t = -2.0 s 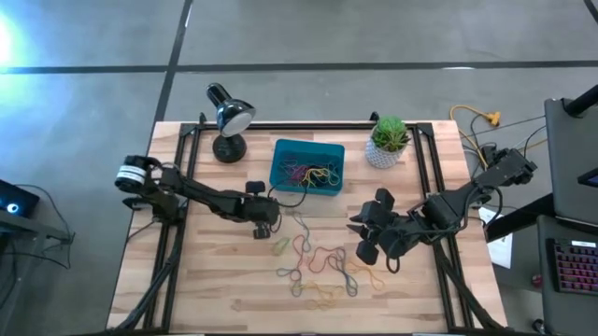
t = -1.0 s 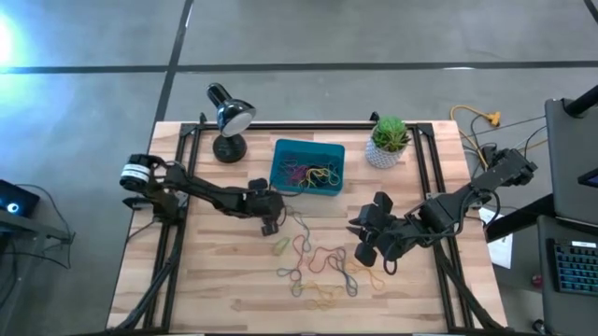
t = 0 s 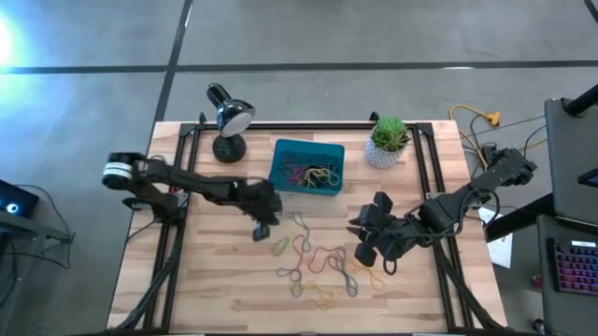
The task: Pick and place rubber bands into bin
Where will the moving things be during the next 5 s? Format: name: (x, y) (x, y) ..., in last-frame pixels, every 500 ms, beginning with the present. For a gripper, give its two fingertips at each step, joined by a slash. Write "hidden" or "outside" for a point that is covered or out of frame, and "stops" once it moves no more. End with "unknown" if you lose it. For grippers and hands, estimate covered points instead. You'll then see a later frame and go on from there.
grey rubber band: (289, 214) (289, 214) (289, 214) (289, 214) (289, 214) (289, 215) (289, 217) (289, 222) (290, 219) (296, 187) (302, 177)
robot's left gripper: (278, 223)/(278, 223) (283, 214)/(283, 214) (281, 210)/(282, 218) (277, 208)/(278, 220) (274, 225)/(276, 234) (275, 223)/(276, 229) (274, 230)/(274, 230) (281, 229)/(281, 229) (292, 212)/(292, 212) (300, 174)/(300, 174) (302, 159)/(302, 159)

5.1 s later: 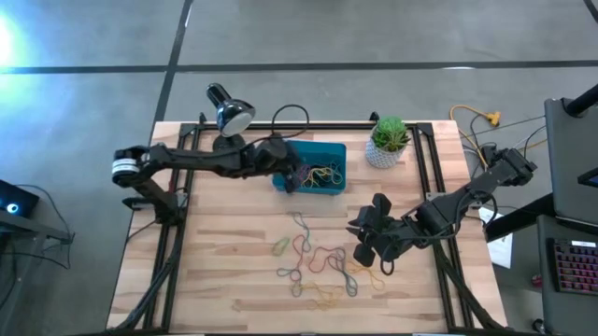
green rubber band: (280, 246) (280, 246) (280, 246) (280, 246) (280, 246) (280, 246) (280, 246) (281, 242) (287, 220) (294, 188) (298, 168)
robot's left gripper: (302, 160)/(302, 160) (303, 162)/(303, 162) (302, 161)/(305, 168) (283, 218)/(281, 225) (285, 230)/(283, 238) (284, 231)/(282, 239) (287, 235)/(285, 242) (288, 240)/(288, 240) (300, 208)/(300, 208) (294, 156)/(294, 156) (297, 158)/(297, 158)

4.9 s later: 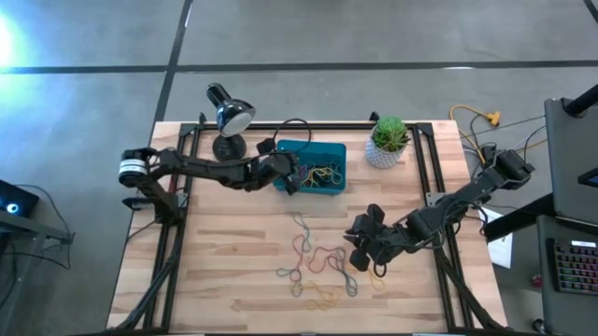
robot's left gripper: (296, 158)/(296, 158) (297, 157)/(299, 161) (298, 155)/(300, 159) (303, 163)/(305, 167) (307, 186)/(307, 186) (289, 227)/(289, 227) (278, 238)/(278, 238) stops
robot's right gripper: (344, 236)/(345, 233) (344, 234)/(345, 231) (344, 233)/(345, 230) (343, 232)/(344, 229) (342, 233)/(343, 230) (336, 244)/(337, 241) (336, 262)/(336, 259) (332, 263)/(334, 255) (331, 259)/(333, 252) (332, 257)/(333, 255) (330, 258)/(330, 257)

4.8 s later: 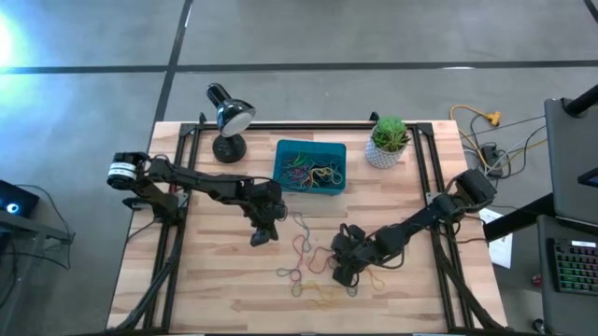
grey rubber band: (344, 274) (341, 271) (326, 255) (324, 213) (322, 179) (325, 176) stops
robot's left gripper: (278, 239)/(278, 239) (278, 239)/(278, 239) (278, 239)/(278, 239) (279, 240)/(279, 241) (280, 241)/(280, 241) (284, 238)/(284, 238) (290, 235)/(290, 235) (291, 233)/(291, 233) (299, 231)/(299, 231) stops
robot's right gripper: (333, 257)/(333, 257) (328, 256)/(328, 256) (318, 241)/(318, 241) (309, 199)/(309, 199) (318, 160)/(318, 160) (327, 151)/(327, 150) (325, 158)/(326, 157) (322, 182)/(325, 175) (334, 233)/(335, 225) (338, 249)/(340, 240) (336, 262)/(339, 253)

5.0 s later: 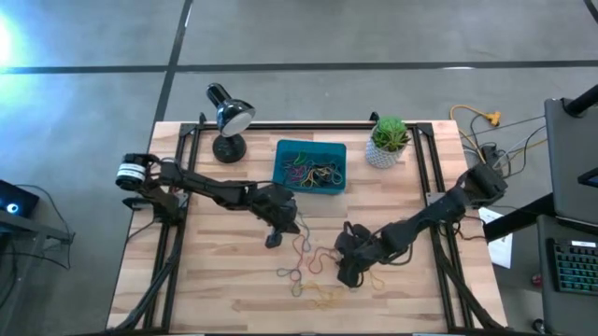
blue rubber band: (345, 270) (345, 270) hidden hidden hidden hidden (331, 205) (330, 186) (330, 171) stops
robot's right gripper: (336, 262)/(339, 253) (337, 268)/(342, 260) (330, 272)/(336, 264) (337, 268)/(340, 262) (335, 271)/(335, 271) (329, 256)/(329, 256) (336, 209)/(336, 209) (337, 167)/(337, 167) (332, 152)/(332, 152) (327, 163)/(328, 162) (323, 178)/(326, 171)

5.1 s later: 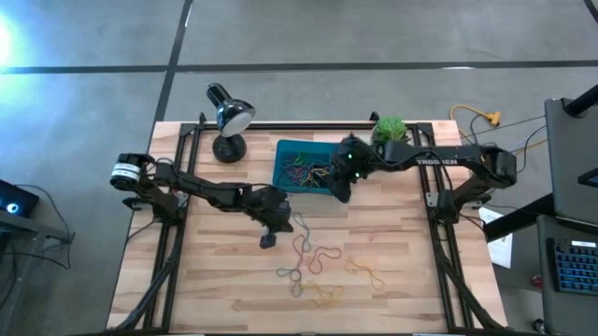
robot's left gripper: (293, 230)/(293, 231) (298, 231)/(298, 232) (307, 235)/(307, 236) (312, 229)/(306, 237) (313, 231)/(306, 239) (312, 229)/(306, 237) (304, 229)/(298, 237) (302, 234)/(297, 242) (299, 246)/(293, 254) (291, 257)/(284, 265) (287, 263)/(281, 270)
robot's right gripper: (326, 187)/(329, 179) (342, 219)/(345, 209) (355, 242)/(359, 233) (355, 255)/(360, 246) (351, 259)/(357, 250) stops

